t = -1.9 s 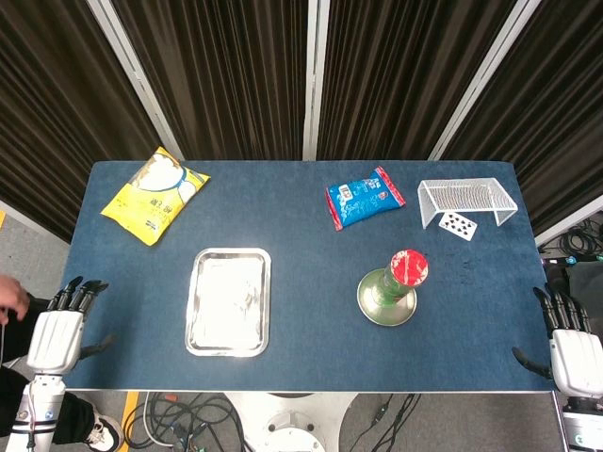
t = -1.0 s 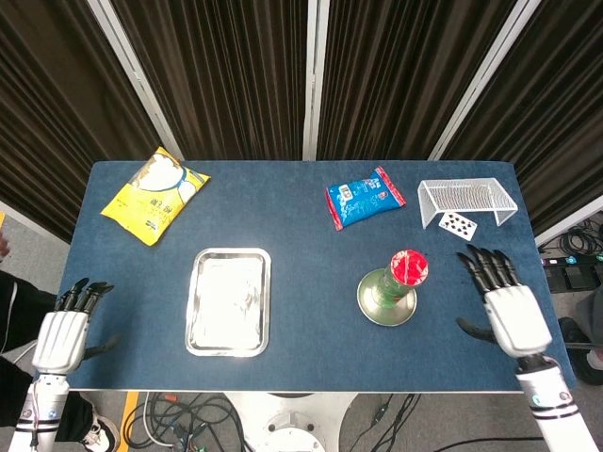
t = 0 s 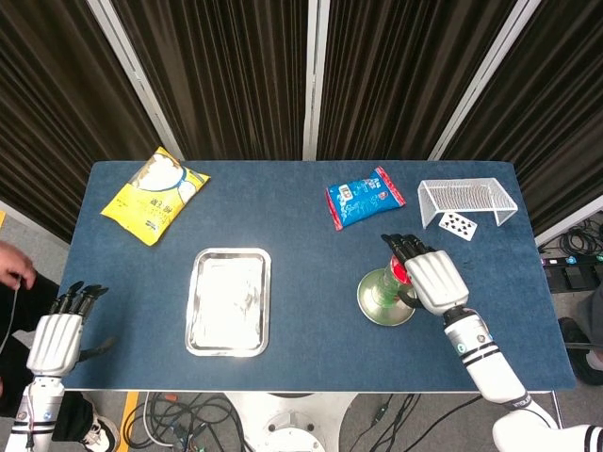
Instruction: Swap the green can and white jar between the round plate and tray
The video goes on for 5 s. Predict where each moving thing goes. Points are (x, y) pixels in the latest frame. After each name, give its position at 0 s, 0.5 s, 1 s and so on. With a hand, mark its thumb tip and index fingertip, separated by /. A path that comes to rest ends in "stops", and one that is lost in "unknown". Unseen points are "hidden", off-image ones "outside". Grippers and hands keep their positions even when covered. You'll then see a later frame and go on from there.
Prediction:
green can with red lid: (399, 277) (389, 272) (333, 257) (299, 251) stops
small white jar: (237, 292) (237, 292) (237, 292) (237, 292) (237, 292) (237, 292) (237, 292) (237, 292) (237, 292) (238, 297) (270, 312)
left robot hand: (114, 340)/(108, 288) (115, 339)/(109, 288) (113, 340)/(108, 289) (108, 343)/(104, 292) (108, 342)/(103, 291) (144, 332)/(146, 280) (195, 322)/(205, 273) (232, 315)/(250, 271) (231, 313)/(247, 276) (236, 313)/(251, 285) (264, 329)/(284, 298)
human hand: (18, 287)/(30, 287) (27, 273)/(36, 272) (7, 349)/(20, 346) (24, 281)/(31, 281) (27, 266)/(37, 267) (18, 299)/(29, 298) (22, 270)/(30, 269) (19, 259)/(26, 258) (8, 362)/(22, 358) (20, 273)/(26, 273) (11, 245)/(20, 244)

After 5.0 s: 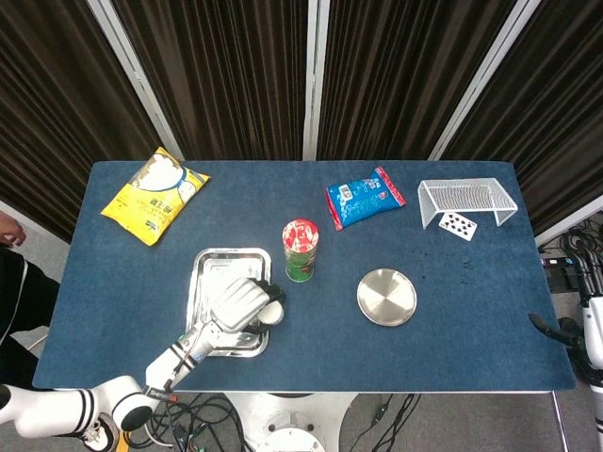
green can with red lid: (300, 250) (300, 250) (300, 250) (300, 250) (300, 250) (300, 250) (300, 250) (300, 250) (300, 251) (275, 255) (236, 262)
small white jar: (270, 312) (315, 322) (321, 321) stops
left robot hand: (264, 329)/(284, 298) (306, 337)/(332, 312) (312, 336)/(339, 312) (283, 325)/(309, 297) (218, 281)/(233, 237) (248, 274)/(275, 222) (287, 273)/(327, 220) (295, 268)/(332, 225) (294, 268)/(323, 233) (272, 268)/(295, 234) (233, 274)/(253, 241)
human hand: (11, 245)/(20, 244) (8, 359)/(24, 348) (19, 284)/(28, 282) (19, 264)/(28, 262) (5, 340)/(14, 343) (12, 297)/(20, 299) (21, 275)/(31, 274) (24, 311)/(38, 307) outside (10, 307)/(19, 296) (8, 318)/(16, 312)

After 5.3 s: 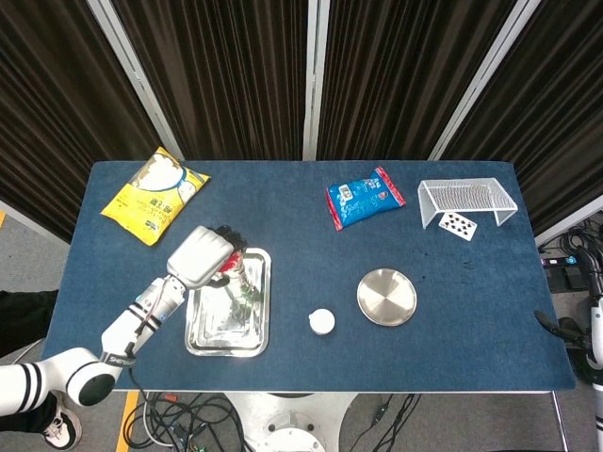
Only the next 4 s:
small white jar: (322, 321) (322, 321) (322, 321) (322, 321) (322, 321) (324, 319) (349, 306) (388, 293) (395, 298)
left robot hand: (228, 280)/(247, 247) (220, 276)/(242, 231) (136, 291)/(138, 240) (93, 317)/(85, 269) (84, 325)/(75, 277) stops
human hand: outside outside outside (3, 247)/(12, 243) outside outside outside (1, 266)/(7, 259) outside

